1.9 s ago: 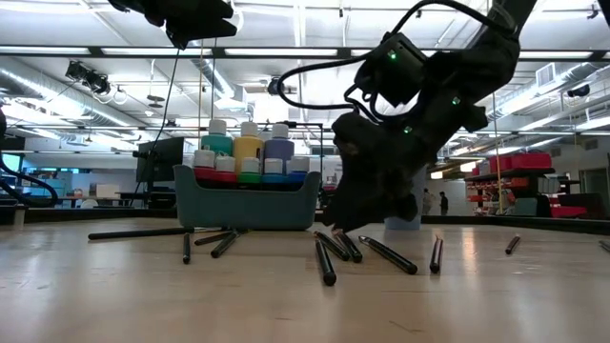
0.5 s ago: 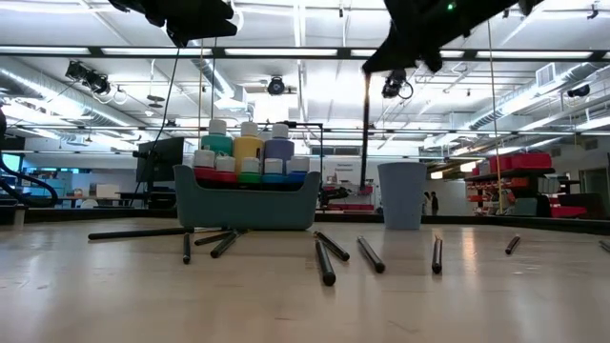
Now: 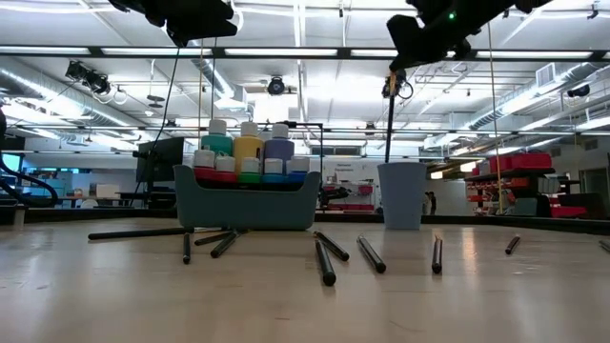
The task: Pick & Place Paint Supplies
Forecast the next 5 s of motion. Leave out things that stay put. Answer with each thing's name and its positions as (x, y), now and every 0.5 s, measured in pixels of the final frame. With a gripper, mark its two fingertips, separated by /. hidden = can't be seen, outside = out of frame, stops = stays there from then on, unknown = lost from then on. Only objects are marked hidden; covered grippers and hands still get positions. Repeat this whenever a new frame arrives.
black paintbrush with orange bristles: (390, 129) (401, 175) (400, 176) (396, 179) stops
black paintbrush with brown bristles: (437, 254) (437, 254) (437, 254) (437, 254) (437, 254) (437, 254) (437, 254) (437, 254) (423, 210) (376, 128) (377, 95)
thick black paintbrush: (324, 261) (324, 261) (324, 261) (324, 261) (324, 261) (324, 261) (324, 261) (324, 261) (301, 261) (274, 261) (246, 262)
black paintbrush with silver ferrule: (371, 253) (371, 253) (371, 253) (371, 253) (371, 253) (371, 253) (371, 253) (371, 253) (359, 252) (350, 252) (350, 252)
robot's left gripper: (237, 30)/(233, 16) (237, 31)/(233, 17) (236, 32)/(233, 17) (236, 32)/(232, 17) (241, 42)/(237, 29) (243, 45)/(241, 34) (247, 36)/(246, 24) stops
robot's right gripper: (393, 69)/(393, 69) (396, 122)/(396, 122) (390, 123)/(393, 123) (365, 83)/(368, 86) (363, 56)/(359, 62) (432, 99)/(415, 107) (442, 218)/(424, 219) (448, 247)/(429, 243) (449, 245)/(448, 245) (424, 148)/(424, 148) (418, 72)/(418, 72)

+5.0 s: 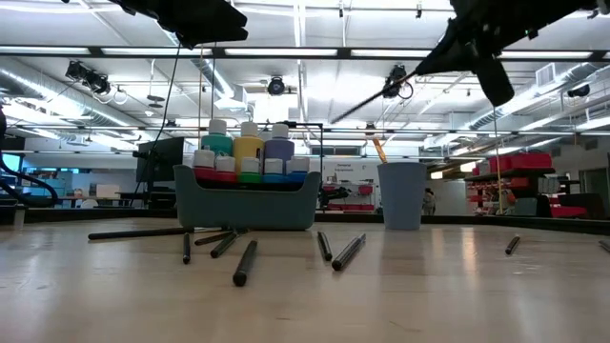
black paintbrush with brown bristles: (377, 95) (412, 98) (418, 135) (413, 170) (402, 166) (403, 169) (408, 177) stops
thick black paintbrush: (246, 262) (243, 261) (259, 261) (249, 261) (254, 261) (255, 261) (254, 261) stops
robot's right gripper: (418, 72)/(418, 72) (441, 68)/(441, 68) (438, 97)/(438, 97) (435, 127)/(434, 126) (417, 125)/(416, 123) (406, 113)/(405, 111) (397, 124)/(396, 119) (346, 46)/(346, 52) (339, 46)/(340, 52) (339, 47)/(340, 52) (353, 78)/(347, 83)

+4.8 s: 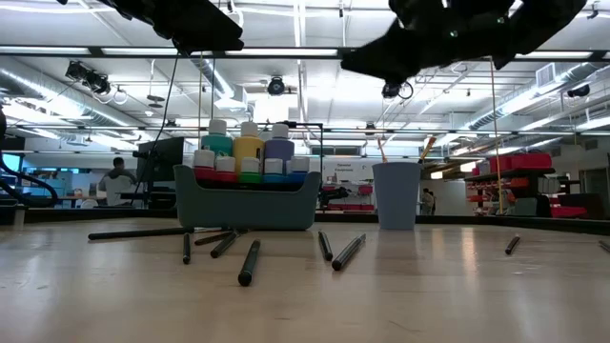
slim black paintbrush: (324, 245) (324, 245) (324, 245) (307, 244) (293, 244) (299, 244) stops
black paintbrush with silver ferrule: (350, 252) (350, 252) (350, 252) (373, 253) (369, 252) (369, 252) (362, 244) (373, 247) (397, 252) (397, 252) (392, 253)
robot's right gripper: (343, 60)/(342, 65) (338, 103)/(332, 106) (355, 207)/(347, 206) (365, 237)/(356, 234) (349, 210)/(339, 207) (336, 198)/(338, 204) (328, 221)/(332, 221) (334, 235)/(337, 232) (382, 202)/(375, 197) (393, 221)/(374, 213) (397, 230)/(374, 220)

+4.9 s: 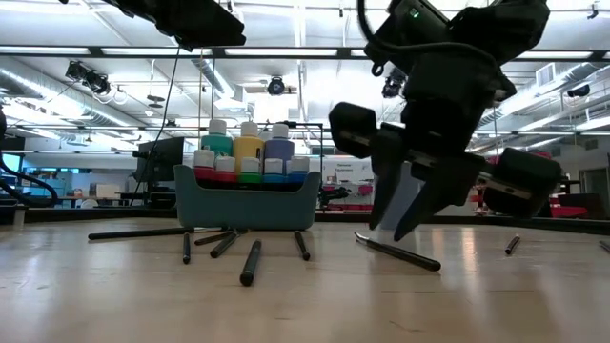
black paintbrush with silver ferrule: (397, 252) (370, 253) (352, 253) (348, 253) stops
small black paintbrush: (513, 245) (514, 245) (524, 246) (546, 247) (564, 249) (572, 250) (575, 251) (569, 249) (524, 214) (454, 157) (385, 99)
robot's right gripper: (395, 234)/(373, 224) (401, 249)/(374, 237) (385, 251)/(359, 241) (342, 196)/(329, 190) (580, 210)/(556, 212) outside (596, 231)/(573, 226) (599, 245)/(574, 240) (595, 250)/(592, 250) (454, 169)/(454, 169) (398, 73)/(398, 73)

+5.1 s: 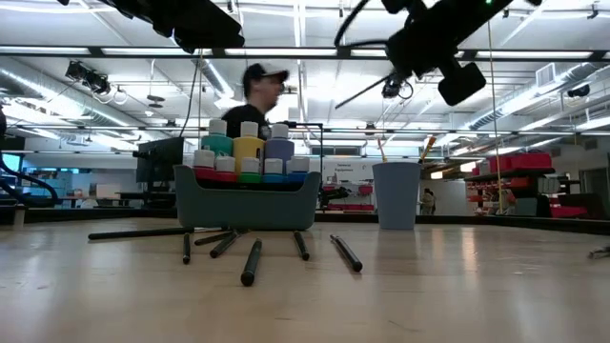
small black paintbrush: (371, 88) (385, 117) (399, 146) (396, 167) (384, 181) stops
robot's left gripper: (244, 42)/(240, 31) (244, 42)/(240, 31) (245, 39)/(241, 28) (245, 38)/(240, 26) (237, 56)/(233, 42) (206, 103)/(208, 86) (165, 184)/(169, 172) (178, 212)/(181, 203) (183, 215)/(184, 210) (172, 229)/(177, 228) (161, 236)/(165, 241)
robot's right gripper: (403, 67)/(403, 67) (433, 93)/(433, 93) (422, 111)/(422, 111) (422, 133)/(416, 130) (404, 120)/(399, 112) (375, 109)/(375, 104) (297, 27)/(301, 32) (296, 86)/(300, 87) (289, 84)/(293, 87) stops

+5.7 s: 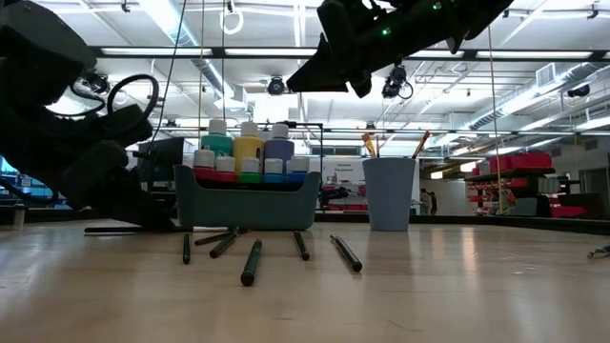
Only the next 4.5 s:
long black paintbrush: (156, 230) (176, 174) (196, 119) (209, 85) (211, 82) (213, 80) (251, 80) (342, 83) (395, 129) (394, 171)
robot's left gripper: (170, 229)/(171, 229) (193, 175)/(193, 174) (209, 101)/(209, 100) (215, 67)/(215, 67) (215, 67)/(215, 67) (215, 68)/(215, 67) (215, 70)/(215, 67) (221, 78)/(222, 75) (230, 89)/(232, 85) (231, 90)/(232, 86)
robot's right gripper: (289, 84)/(293, 87) (286, 81)/(289, 84) (281, 66)/(282, 70) (273, 60)/(276, 67) (264, 33)/(264, 45) (264, 41)/(264, 43) (278, 63)/(278, 63) (361, 50)/(361, 50) (421, 89)/(421, 89) (402, 132)/(402, 132)

